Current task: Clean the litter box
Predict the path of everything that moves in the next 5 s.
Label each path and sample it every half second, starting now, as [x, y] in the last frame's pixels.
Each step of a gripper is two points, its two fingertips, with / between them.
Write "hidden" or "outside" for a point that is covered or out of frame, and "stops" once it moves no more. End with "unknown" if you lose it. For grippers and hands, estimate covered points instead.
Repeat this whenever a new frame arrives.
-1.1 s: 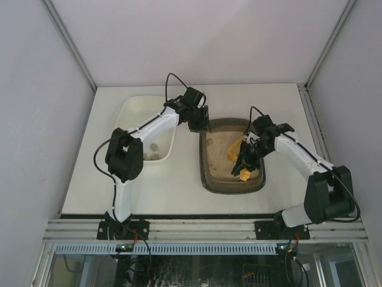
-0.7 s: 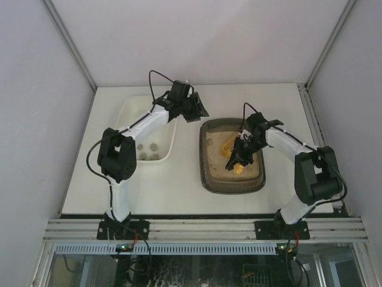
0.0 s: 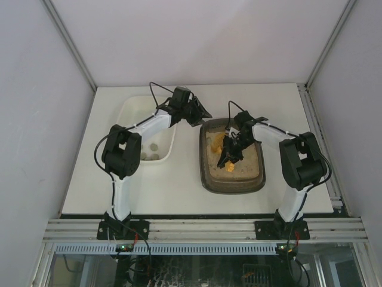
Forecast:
yellow slotted litter scoop: [222, 147] [218, 146] [224, 147] [227, 143] [231, 142] [234, 143] [237, 139] [235, 151] [236, 153] [239, 152] [212, 114]
grey-green litter clump: [209, 141] [212, 143] [217, 145] [220, 140] [224, 137] [227, 140] [230, 137] [229, 148] [227, 147] [234, 145] [205, 113]
robot's left gripper: [206, 122]/[212, 117] [204, 124]/[210, 119] [204, 125]/[210, 120] [203, 126]/[209, 122] [185, 127]/[192, 123] [166, 136]/[174, 133] [163, 139]/[170, 136] [157, 140]/[173, 134] [149, 139]/[167, 135] [135, 133]/[153, 129] [104, 122]/[123, 116]
robot's right gripper: [218, 167]/[219, 167] [214, 166]/[215, 166] [220, 166]/[221, 167] [223, 165]/[224, 166] [222, 167]/[223, 167] [223, 170]/[224, 170] [224, 160]/[224, 160] [225, 176]/[226, 177] [227, 172]/[227, 173] [228, 172]/[228, 172] [211, 141]/[211, 141]

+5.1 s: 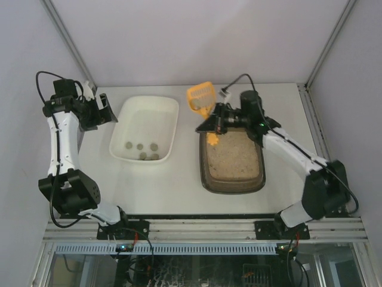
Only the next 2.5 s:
yellow slotted litter scoop: [204, 104] [160, 121] [162, 125] [230, 113] [230, 132] [224, 151]
grey-green litter clump: [196, 104] [148, 120] [144, 112] [149, 112] stops
robot's left gripper: [98, 127]/[117, 120] [81, 139]/[100, 131] [77, 140]/[97, 131] [87, 138]/[106, 129] [93, 137]/[112, 127] [94, 137]/[112, 128]
robot's right gripper: [196, 131]/[196, 131] [164, 138]/[165, 138] [178, 144]/[179, 143] [225, 133]/[226, 133] [222, 165]/[223, 166] [215, 166]/[232, 168]

